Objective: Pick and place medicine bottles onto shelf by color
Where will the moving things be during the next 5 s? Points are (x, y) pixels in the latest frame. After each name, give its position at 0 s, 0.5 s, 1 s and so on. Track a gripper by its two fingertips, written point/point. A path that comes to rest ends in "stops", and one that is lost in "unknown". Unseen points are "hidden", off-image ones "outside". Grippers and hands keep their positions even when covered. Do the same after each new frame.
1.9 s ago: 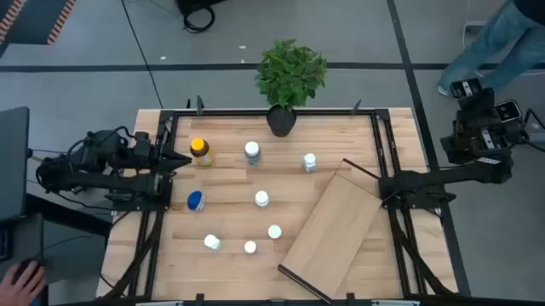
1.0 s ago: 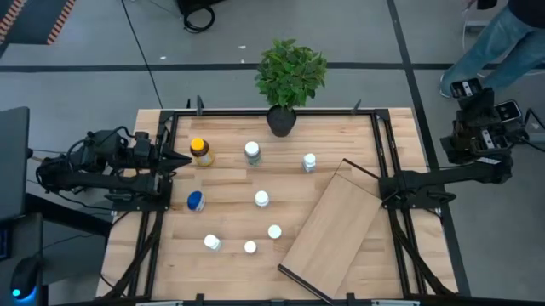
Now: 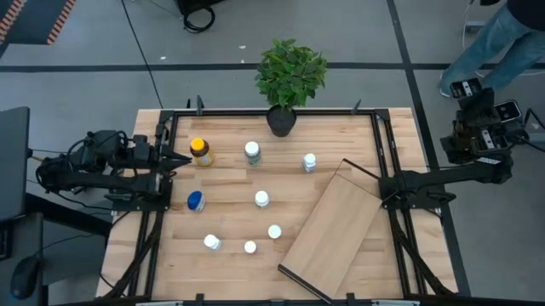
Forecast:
robot's left gripper: (192, 159)/(192, 161) (191, 157)/(191, 159) (178, 129)/(177, 131) (197, 134)/(196, 135) (172, 119)/(171, 121) (185, 125)/(184, 127) (185, 132)/(184, 134) (191, 128)/(190, 130) (192, 129)/(191, 130) (192, 141)/(190, 143) (198, 148)/(196, 151)
robot's right gripper: (488, 90)/(487, 87) (488, 89)/(487, 87) (452, 75)/(451, 73) (375, 59)/(375, 58) (320, 90)/(320, 89) (287, 111)/(288, 110) (289, 141)/(297, 135) (296, 154)/(308, 148) (303, 158)/(316, 153) stops

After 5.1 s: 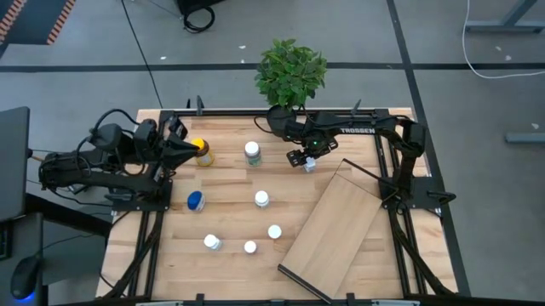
small white medicine bottle: (309, 162) (309, 162) (309, 162) (311, 162) (311, 162) (310, 163) (310, 164) (312, 177) (317, 196) hidden hidden
robot's left gripper: (199, 148)/(197, 152) (198, 147)/(197, 150) (198, 147)/(196, 150) (198, 147)/(197, 150) (198, 147)/(197, 150) (198, 148)/(197, 150) (198, 148)/(197, 149) (198, 148)/(197, 149) (198, 144)/(198, 145) (200, 131)/(198, 137) (204, 131)/(201, 140)
robot's right gripper: (303, 162)/(315, 157) (303, 162)/(316, 156) (307, 166)/(320, 162) (305, 166)/(317, 161) (306, 164)/(316, 160) (306, 164)/(315, 159) (306, 164)/(314, 160) (301, 173)/(308, 167) (310, 198)/(318, 191) (328, 222)/(338, 216) (326, 253)/(336, 247)

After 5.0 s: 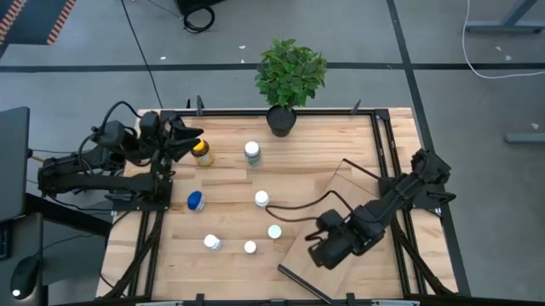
small white medicine bottle: hidden hidden (336, 269) (334, 270) (333, 270) (333, 273) (333, 276) (331, 279) stops
robot's left gripper: (204, 131)/(201, 140) (206, 126)/(204, 134) (213, 130)/(211, 136) (213, 135)/(212, 139) (214, 138)/(212, 142) (214, 138)/(212, 142) (214, 137)/(212, 142) (214, 137)/(212, 142) (215, 136)/(214, 142) (226, 142)/(226, 149) (232, 151)/(233, 157)
robot's right gripper: (326, 253)/(336, 247) (337, 272)/(347, 266) (335, 279)/(343, 271) (330, 277)/(337, 269) (328, 278)/(336, 269) (333, 280)/(340, 271) (330, 284)/(337, 275) (328, 289)/(338, 277) (327, 293)/(338, 281) (333, 276)/(346, 265) (291, 220)/(306, 214)

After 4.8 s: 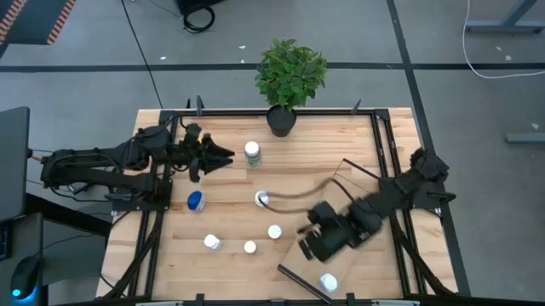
wide-capped white medicine bottle: (261, 200) (261, 200) (261, 200) (261, 200) (261, 200) (261, 200) (261, 200) (261, 200) (261, 199) (272, 195) (287, 196)
robot's left gripper: (234, 153)/(233, 159) (223, 159)/(225, 165) (234, 161)/(237, 167) (250, 166)/(257, 176) (259, 179)/(262, 194) (255, 180)/(258, 194) (259, 186)/(259, 202) (262, 190)/(261, 206) (264, 190)/(263, 205) (270, 188)/(268, 199) (289, 189)/(285, 202)
robot's right gripper: (308, 242)/(323, 234) (281, 201)/(295, 195) (292, 189)/(300, 176) (317, 179)/(323, 164) (329, 164)/(338, 152) (331, 160)/(342, 149) (330, 167)/(342, 157) (331, 175)/(344, 167) (332, 178)/(346, 171) (337, 183)/(350, 175) (350, 174)/(362, 170)

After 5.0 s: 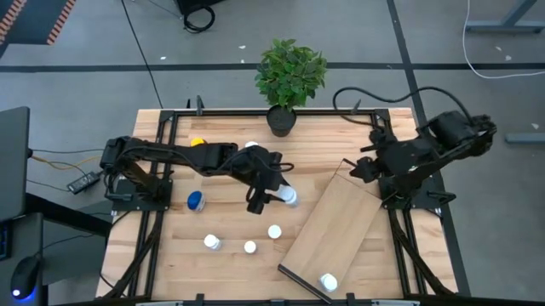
wide-capped white medicine bottle: (287, 196) (288, 207) (287, 221) (289, 236) (295, 237) (300, 240) (304, 243) hidden hidden hidden hidden
robot's left gripper: (289, 189)/(285, 202) (289, 198)/(284, 210) (288, 217)/(280, 230) (292, 234)/(283, 245) (298, 230)/(290, 241) (308, 232)/(300, 244) (308, 239)/(300, 250) (308, 239)/(300, 250) (308, 243)/(300, 254) (308, 247)/(297, 259) (311, 252)/(301, 263)
robot's right gripper: (350, 174)/(362, 170) (349, 173)/(361, 169) (344, 178)/(356, 171) (348, 188)/(358, 177) (352, 194)/(361, 184) (356, 201)/(365, 190) (358, 204)/(366, 192) (357, 203)/(365, 190) (357, 203)/(364, 190) (357, 205)/(365, 193) (358, 206)/(366, 194)

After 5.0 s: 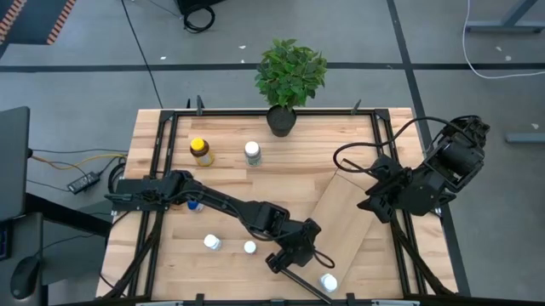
robot's left gripper: (311, 252)/(301, 263) (320, 249)/(309, 262) (319, 253)/(309, 266) (321, 248)/(311, 262) (315, 224)/(314, 237) (300, 210)/(299, 216) (282, 195)/(282, 199) (257, 192)/(258, 196) (255, 193)/(256, 196) (253, 183)/(258, 188) (245, 194)/(252, 202)
robot's right gripper: (358, 206)/(366, 194) (359, 208)/(366, 195) (360, 213)/(366, 200) (363, 216)/(368, 203) (361, 214)/(367, 201) (345, 217)/(353, 202) (334, 215)/(342, 200) (307, 213)/(311, 196) (309, 211)/(305, 194) (308, 203)/(303, 187) (304, 197)/(302, 182)

